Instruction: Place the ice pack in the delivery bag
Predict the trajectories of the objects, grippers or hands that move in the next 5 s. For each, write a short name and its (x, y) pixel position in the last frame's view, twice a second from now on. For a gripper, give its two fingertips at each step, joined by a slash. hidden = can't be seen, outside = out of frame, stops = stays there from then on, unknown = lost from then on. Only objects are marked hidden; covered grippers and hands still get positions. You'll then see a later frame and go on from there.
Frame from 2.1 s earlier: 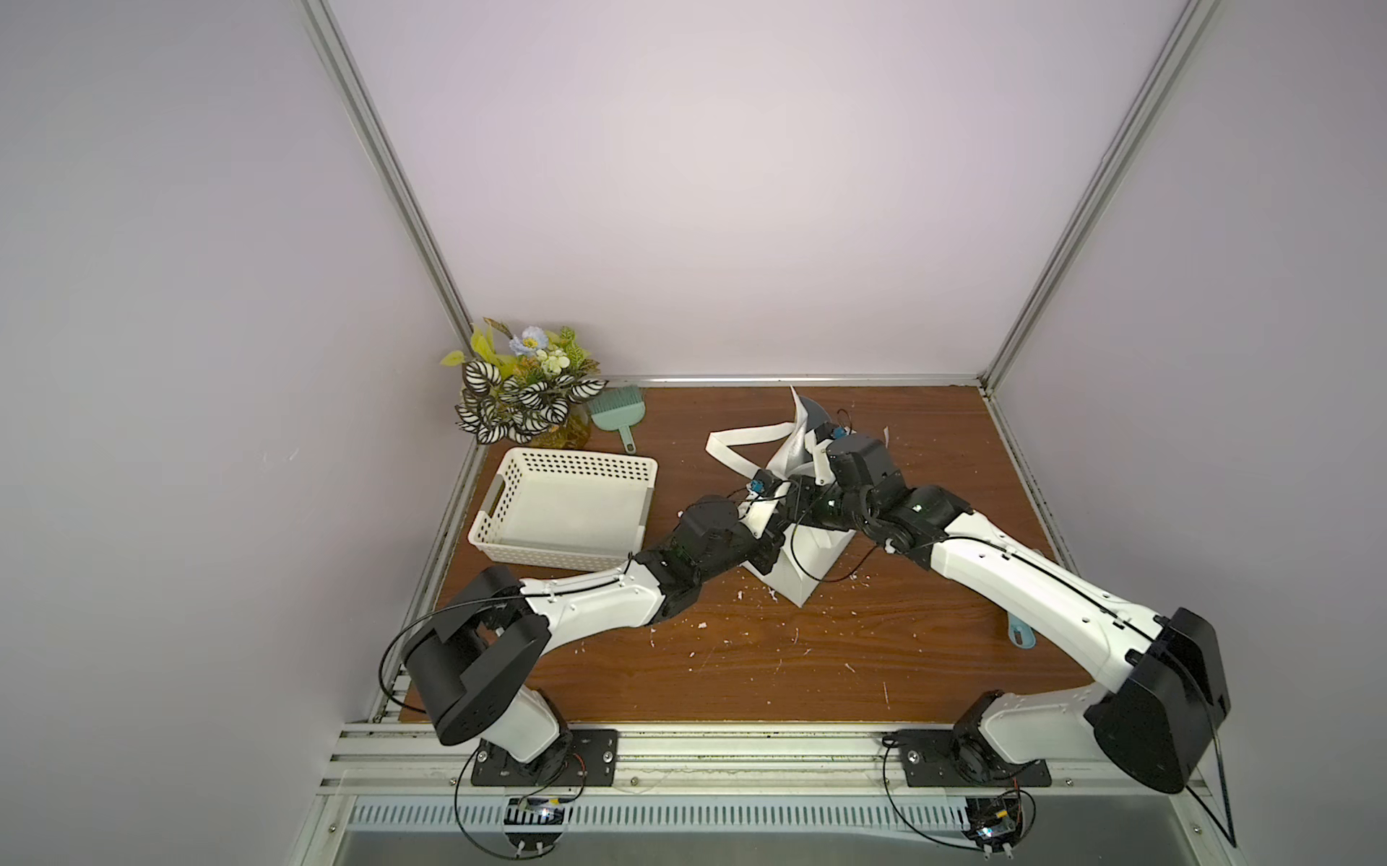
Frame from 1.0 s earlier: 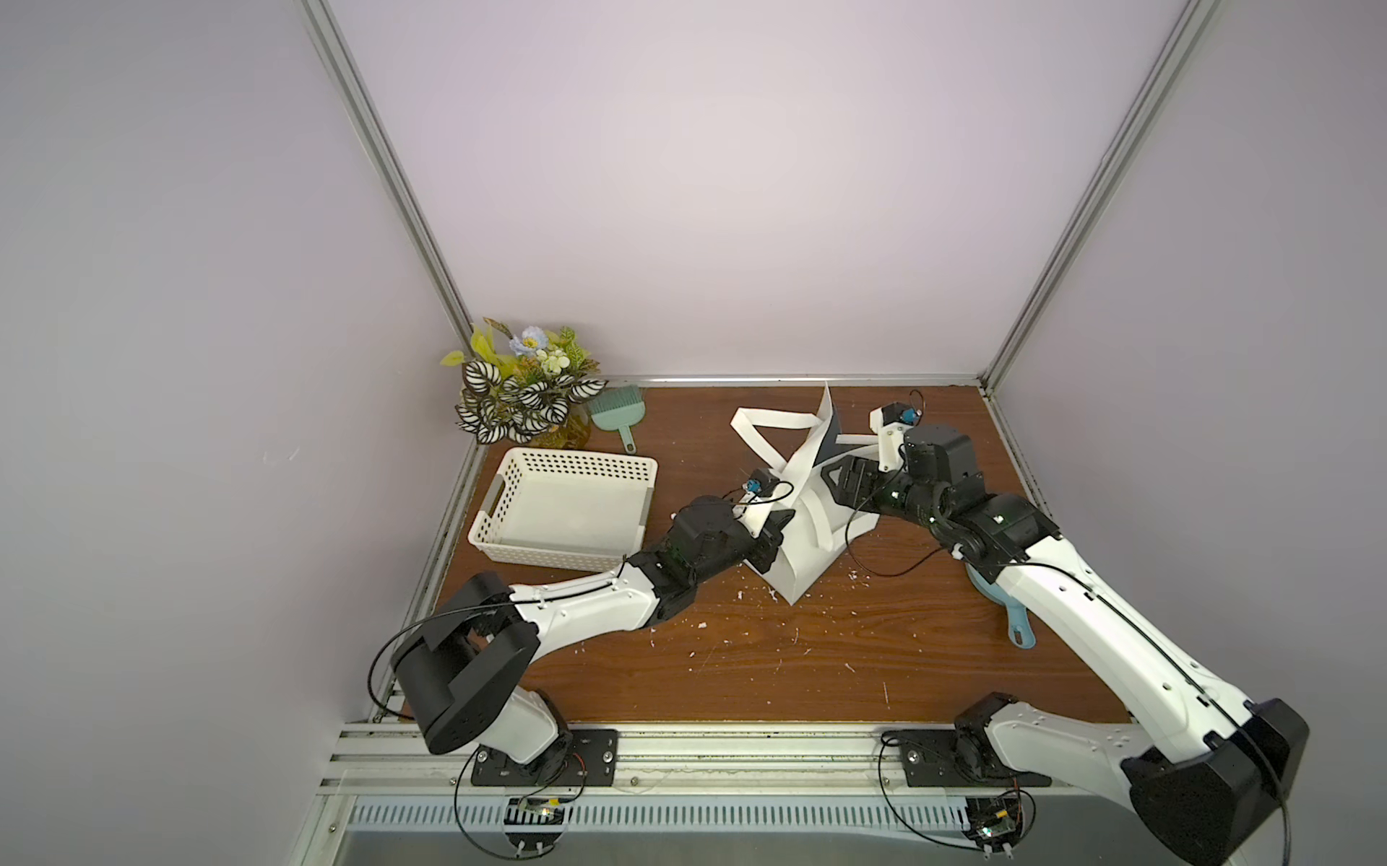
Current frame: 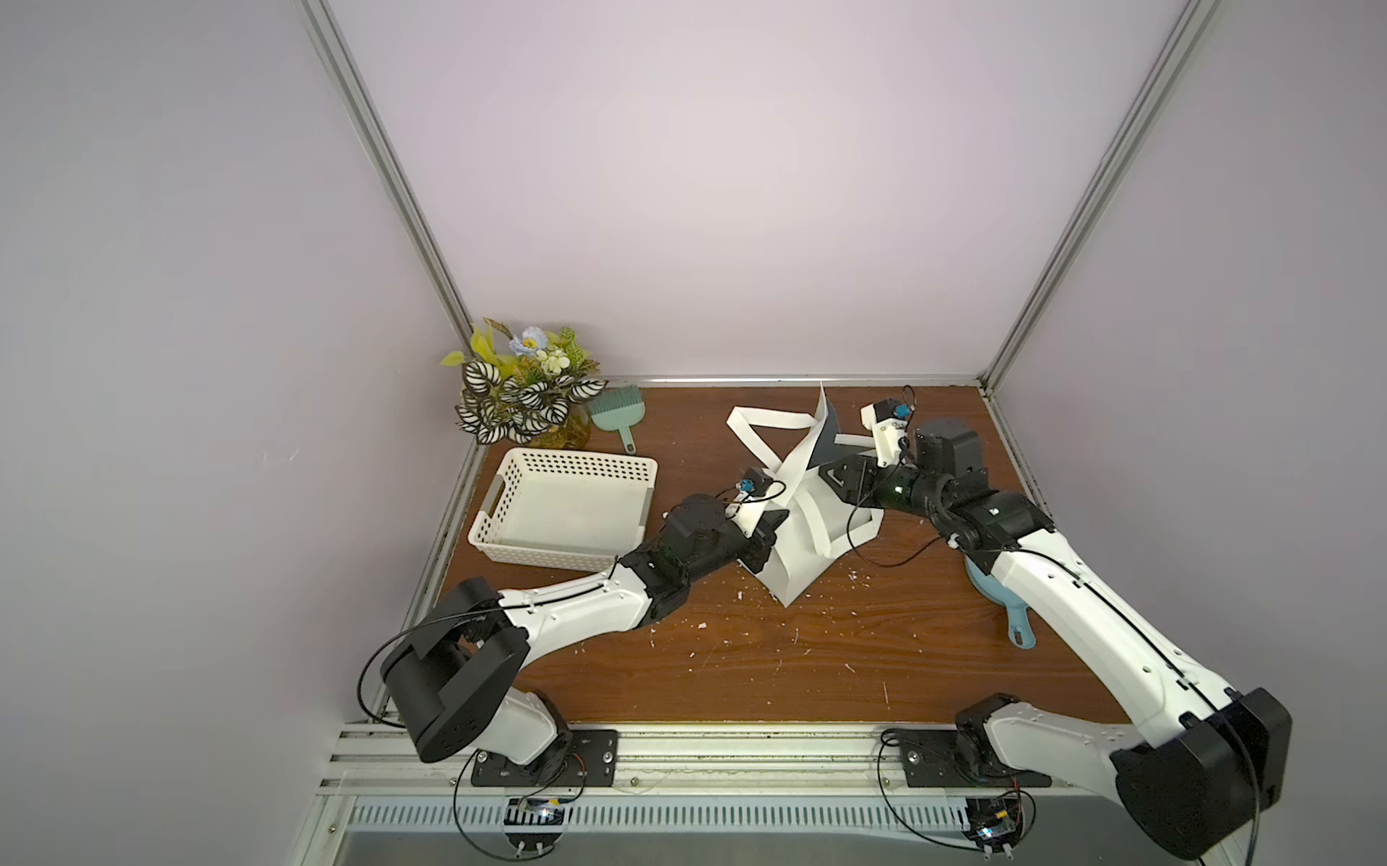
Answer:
white delivery bag: (813, 507) (808, 503) (803, 501) (799, 505) (792, 506) (786, 500) stops
robot's left gripper: (786, 511)/(786, 511) (779, 508)/(779, 508) (763, 505)/(763, 506) (757, 507)/(758, 508) (749, 501)/(749, 502) (741, 500)/(742, 501) stops
robot's right gripper: (819, 468)/(834, 469) (815, 412)/(833, 403) (774, 382)/(783, 368) (774, 417)/(781, 404) (784, 441)/(792, 431) (811, 429)/(830, 408) (807, 414)/(822, 394) (739, 421)/(746, 401) (750, 469)/(755, 444) (736, 481)/(738, 449) (729, 478)/(729, 444)

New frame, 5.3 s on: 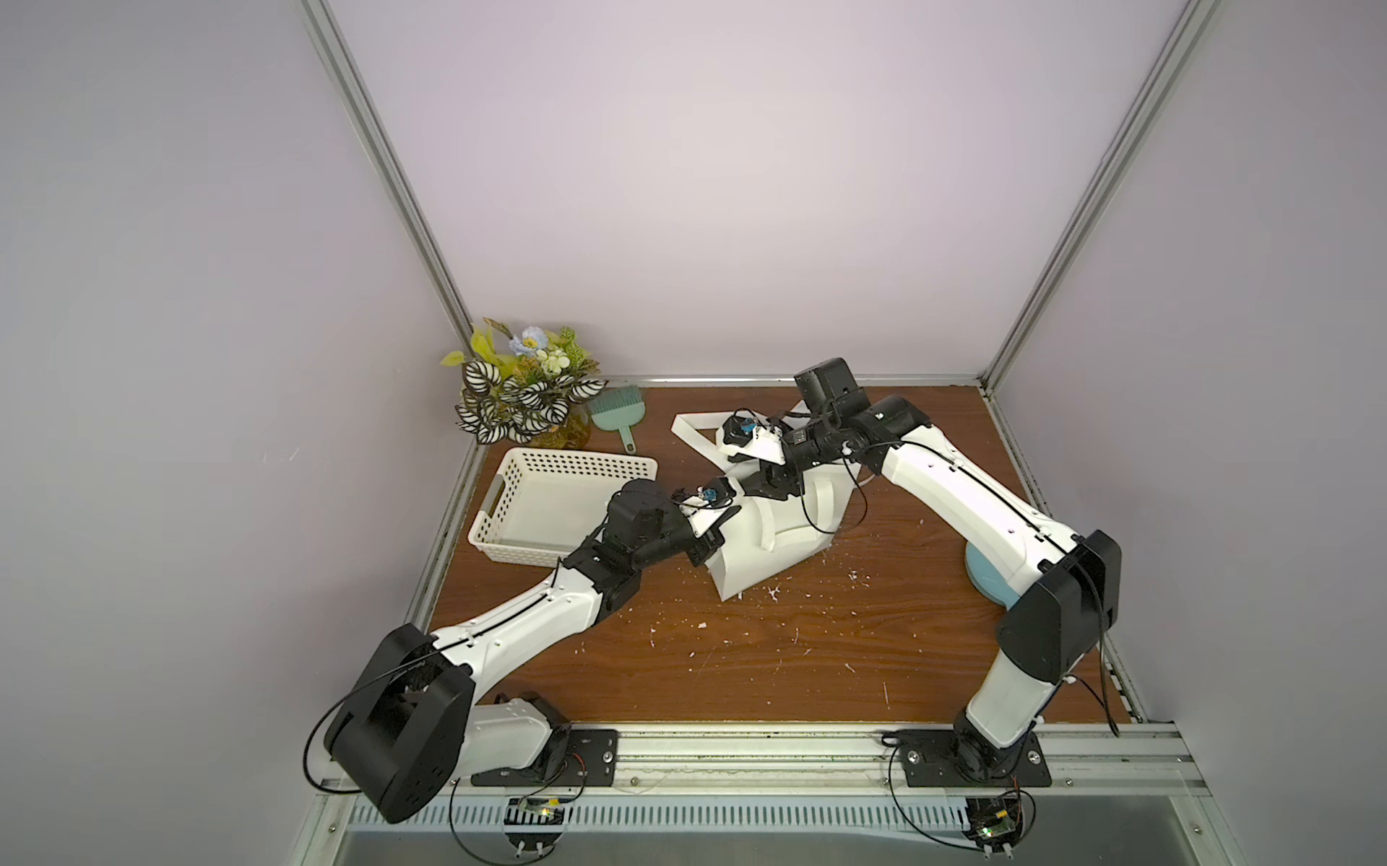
robot's left gripper: (738, 506)/(738, 507) (738, 506)/(738, 507) (738, 507)/(738, 507) (737, 504)/(738, 505) (733, 502)/(734, 502) (732, 501)/(733, 502) (732, 502)/(733, 502) (716, 484)/(734, 504) (697, 439)/(735, 465) (690, 444)/(712, 448) (701, 448)/(720, 451)
robot's right gripper: (732, 490)/(731, 458) (732, 492)/(731, 459) (725, 494)/(725, 462) (733, 484)/(741, 448) (784, 465)/(802, 440) (770, 500)/(781, 490) (744, 504)/(754, 494) (734, 498)/(735, 498) (727, 502)/(728, 501) stops

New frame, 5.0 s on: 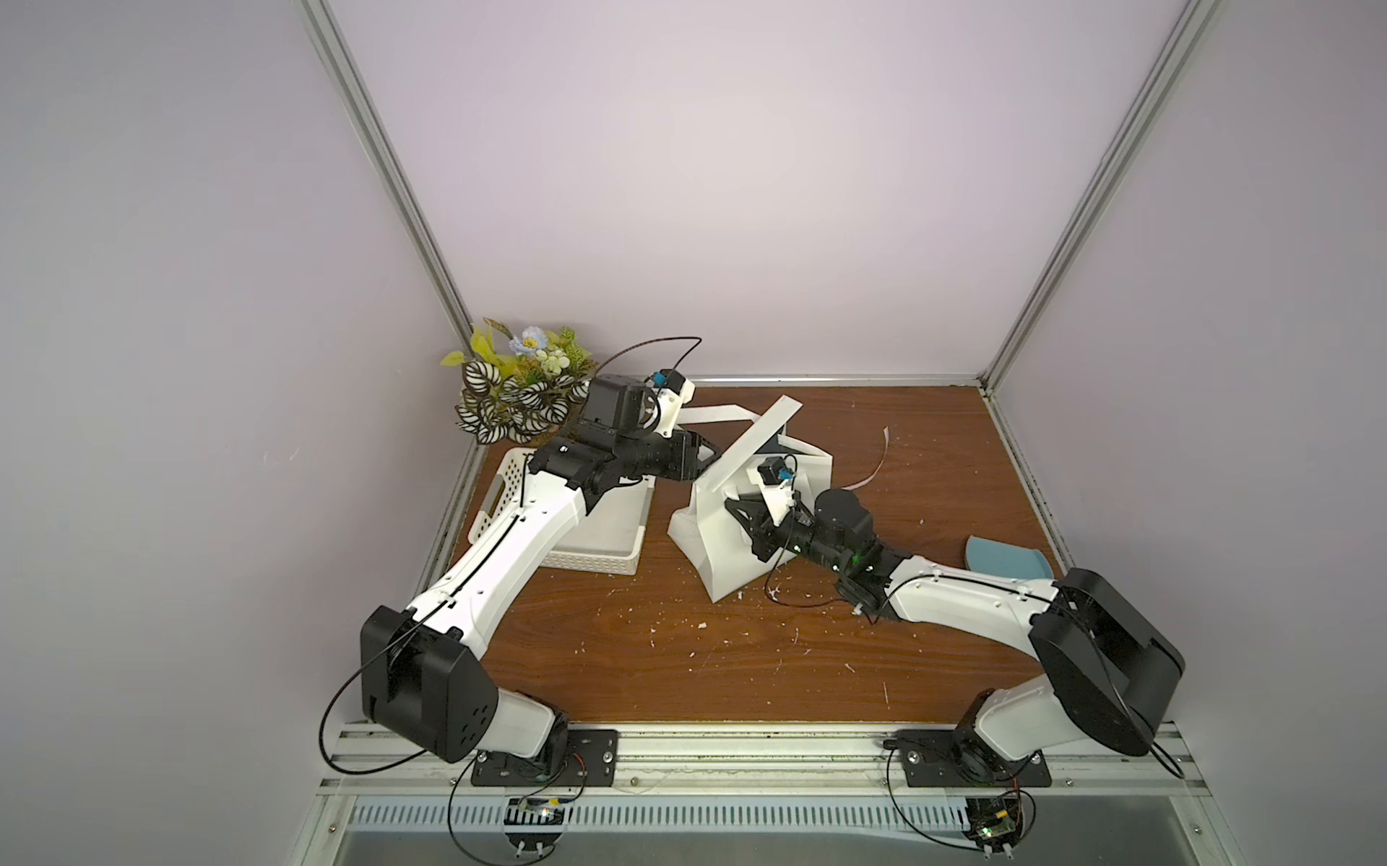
robot's left gripper: (700, 449)/(720, 452) (708, 451)/(725, 454) (716, 463)/(731, 465) (721, 475)/(733, 479) (718, 469)/(734, 475) (702, 457)/(720, 460) (675, 438)/(692, 436) (685, 461)/(699, 459) (702, 472)/(714, 473) (712, 469)/(725, 471) (715, 471)/(730, 475)

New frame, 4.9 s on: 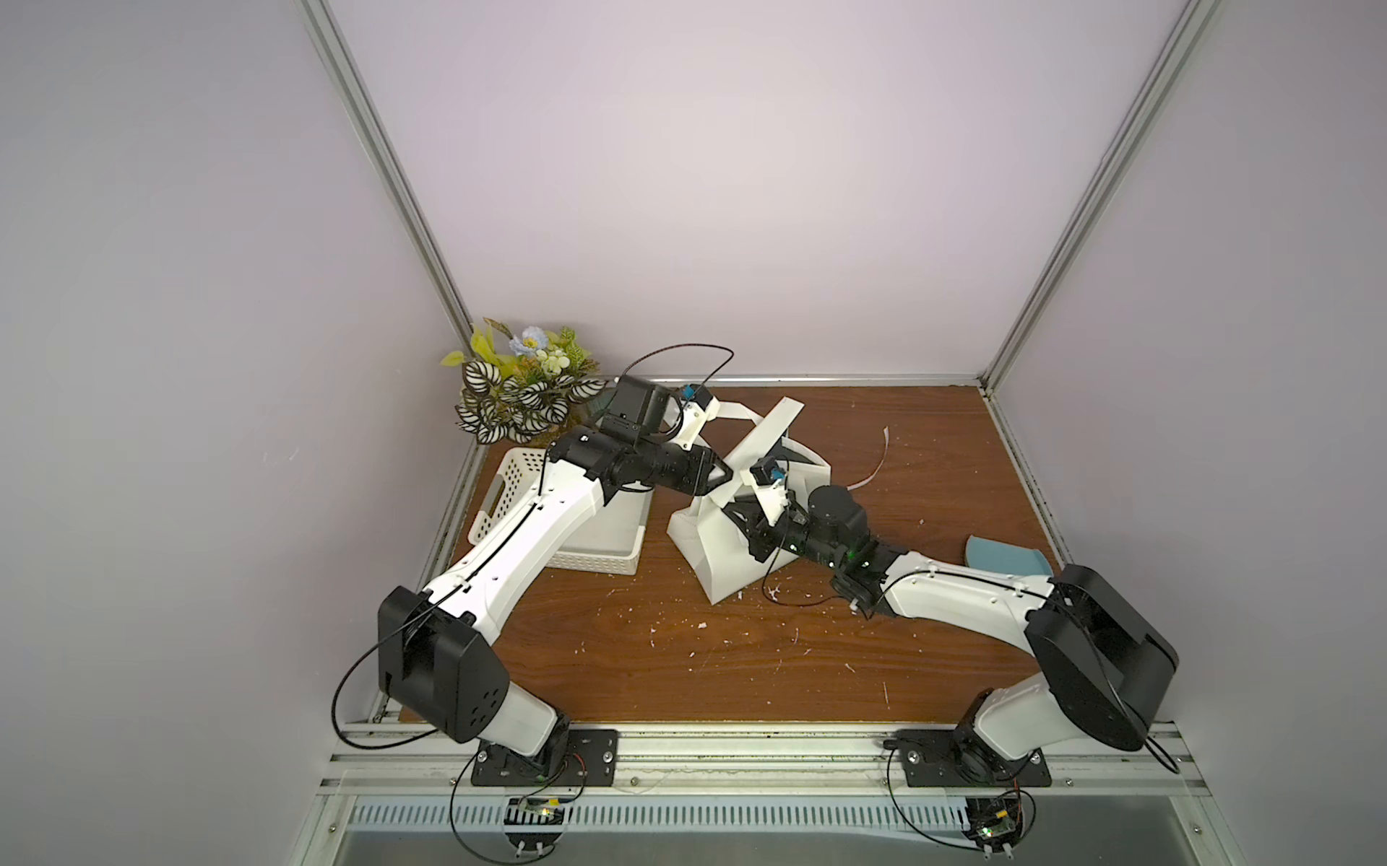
robot's left gripper: (717, 472)/(732, 476) (714, 469)/(731, 476) (707, 470)/(720, 475) (712, 475)/(716, 476) (709, 474)/(720, 479) (713, 443)/(736, 453) (728, 382)/(753, 389) (766, 386)/(791, 391) (786, 417)/(808, 421) (791, 426)/(812, 428) (791, 428)/(810, 430)
robot's right gripper: (721, 506)/(723, 504) (720, 506)/(722, 504) (720, 507)/(722, 505) (720, 508)/(722, 505) (724, 509)/(738, 493) (805, 468)/(827, 449) (817, 482)/(842, 455) (821, 487)/(849, 459) (811, 478)/(832, 454) (794, 461)/(809, 435) (785, 455)/(794, 431)

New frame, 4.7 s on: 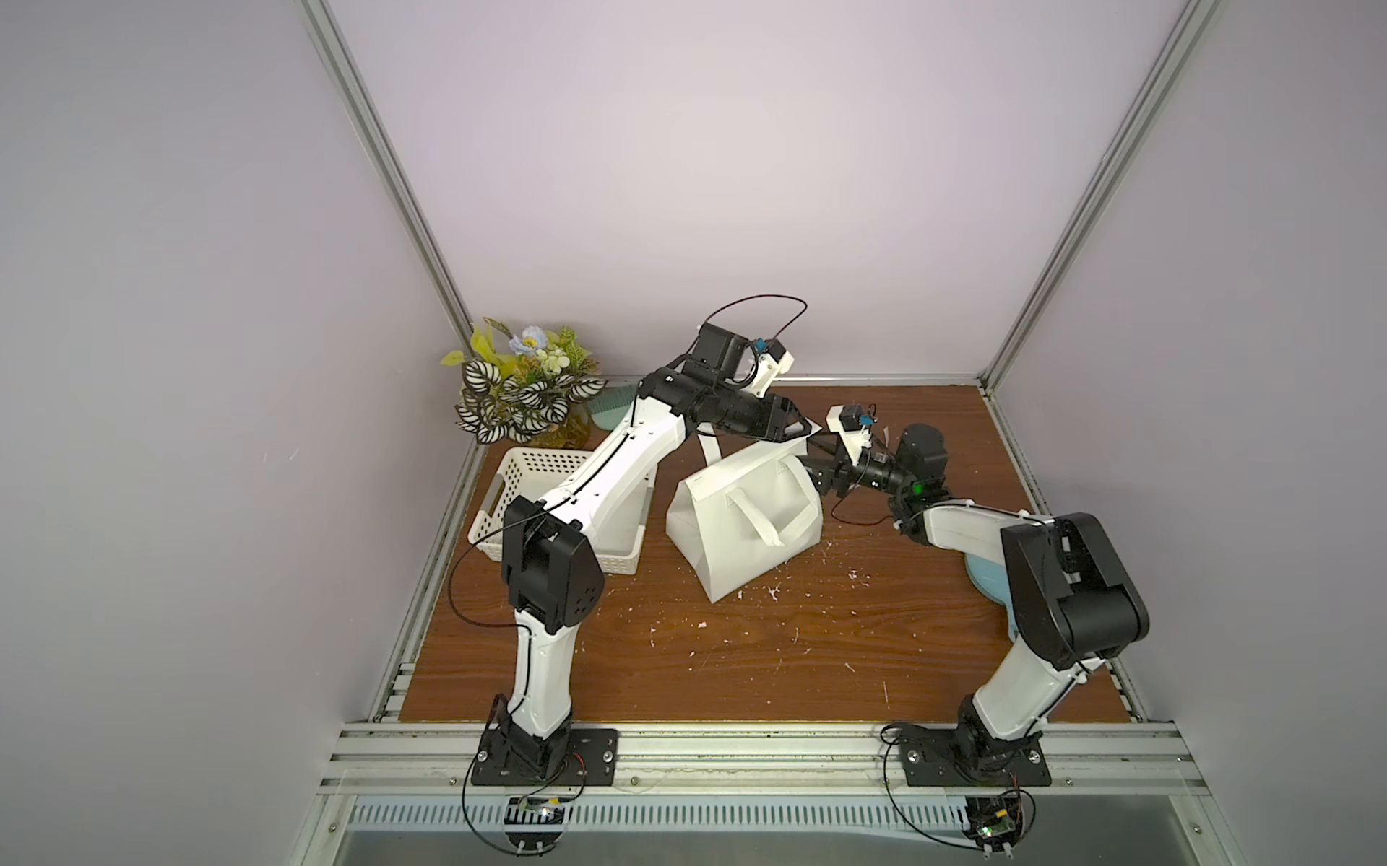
robot's left gripper: (791, 428)/(811, 431) (791, 428)/(810, 430) (783, 425)/(801, 427) (755, 423)/(772, 428) (754, 434)/(772, 439) (763, 436)/(783, 443) (750, 424)/(774, 432) (734, 412)/(758, 419) (678, 399)/(711, 405) (711, 423)/(738, 430) (730, 426)/(755, 432)
robot's right gripper: (789, 460)/(802, 434) (782, 453)/(789, 428) (781, 445)/(783, 436) (779, 446)/(781, 438) (779, 447)/(781, 438) (779, 447)/(781, 439) (779, 458)/(786, 434) (776, 471)/(784, 441) (772, 466)/(779, 435) (774, 466)/(780, 433) (770, 461)/(776, 422)

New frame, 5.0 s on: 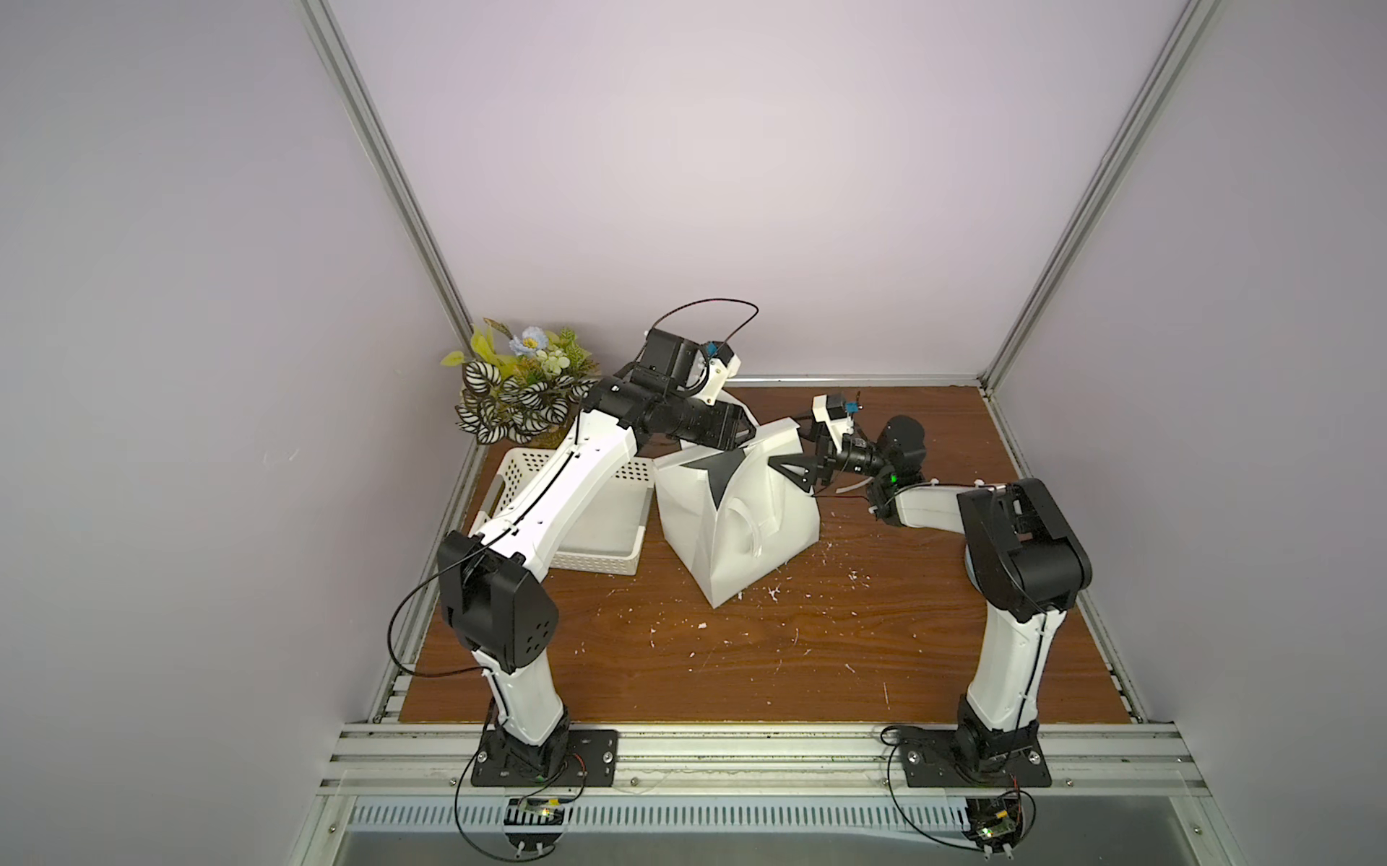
robot's left gripper: (730, 426)/(755, 432) (734, 428)/(758, 434) (734, 429)/(757, 434) (734, 432)/(754, 438) (746, 439)/(764, 446) (752, 441)/(764, 446) (755, 441)/(766, 445) (756, 441)/(767, 445) (755, 440)/(768, 446) (734, 410)/(763, 421) (648, 467)/(701, 482)
robot's right gripper: (770, 461)/(776, 422) (763, 461)/(763, 432) (762, 453)/(762, 443) (762, 454)/(762, 444) (761, 455)/(762, 444) (762, 463)/(762, 441) (781, 479)/(785, 449) (781, 448)/(782, 424) (778, 449)/(779, 438) stops

